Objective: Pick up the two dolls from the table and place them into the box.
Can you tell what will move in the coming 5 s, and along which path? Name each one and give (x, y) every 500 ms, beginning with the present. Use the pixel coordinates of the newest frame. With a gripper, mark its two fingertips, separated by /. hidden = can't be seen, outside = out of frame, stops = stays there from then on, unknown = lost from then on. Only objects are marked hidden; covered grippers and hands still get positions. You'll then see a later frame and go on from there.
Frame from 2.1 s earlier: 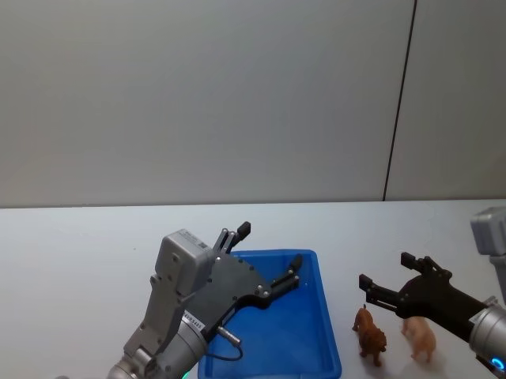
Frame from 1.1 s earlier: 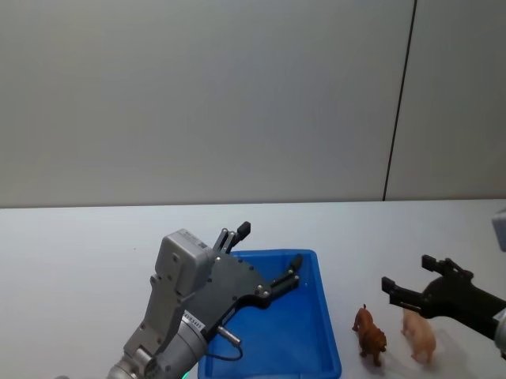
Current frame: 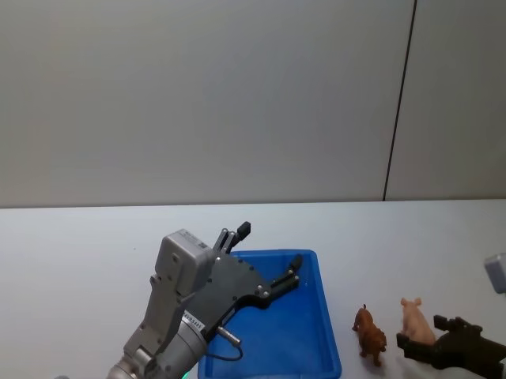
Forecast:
pink toy pig: (417, 330) (414, 312) (411, 294) (380, 260) (329, 254) (289, 313) (282, 328) stops
robot's right gripper: (398, 340)/(434, 322) (405, 343)/(425, 334) (408, 318)/(423, 311) (379, 274)/(393, 265) (327, 272)/(339, 263) (281, 286)/(299, 269) (290, 289)/(319, 261) (328, 302)/(359, 273) (349, 324)/(381, 295) (360, 341)/(387, 316) (371, 344)/(385, 332)

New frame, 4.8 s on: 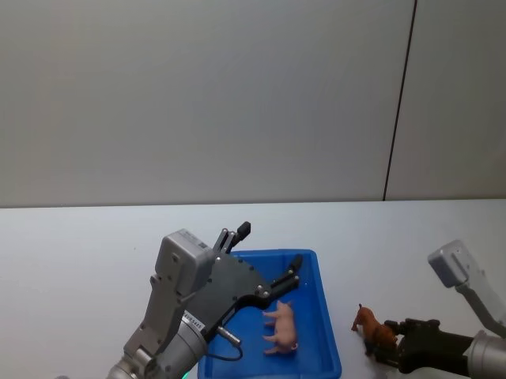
pink toy pig: (282, 328) (282, 328) (273, 327) (264, 327) (256, 326) stops
brown toy lion: (375, 332) (375, 321) (348, 326) (322, 332) (300, 336) (295, 336) (291, 336) stops
robot's left gripper: (247, 226)/(296, 257) (247, 226)/(296, 257) (247, 226)/(296, 257) (247, 226)/(296, 257) (247, 226)/(296, 257) (247, 226)/(296, 257) (245, 228)/(294, 259) (206, 247)/(257, 274) (152, 282)/(205, 304) (130, 312)/(181, 331) (122, 331)/(171, 350)
robot's right gripper: (367, 345)/(385, 328) (370, 335)/(384, 322) (351, 290)/(364, 276) (302, 271)/(315, 256) (277, 289)/(301, 258) (303, 292)/(329, 258) (334, 293)/(361, 261) (344, 293)/(371, 261) stops

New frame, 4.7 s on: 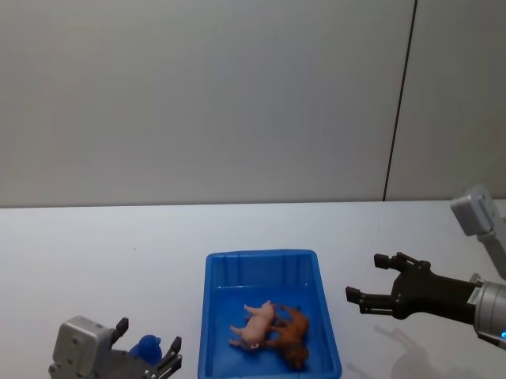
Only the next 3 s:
blue toy duck: (145, 355) (145, 355) (145, 355) (155, 326) (166, 298) (224, 264) (255, 296)
robot's left gripper: (125, 322)/(175, 341) (124, 333)/(172, 352) (138, 338)/(170, 353) (146, 335)/(160, 341) (166, 285)/(176, 291) (224, 243)/(240, 253) (265, 218)/(302, 245)

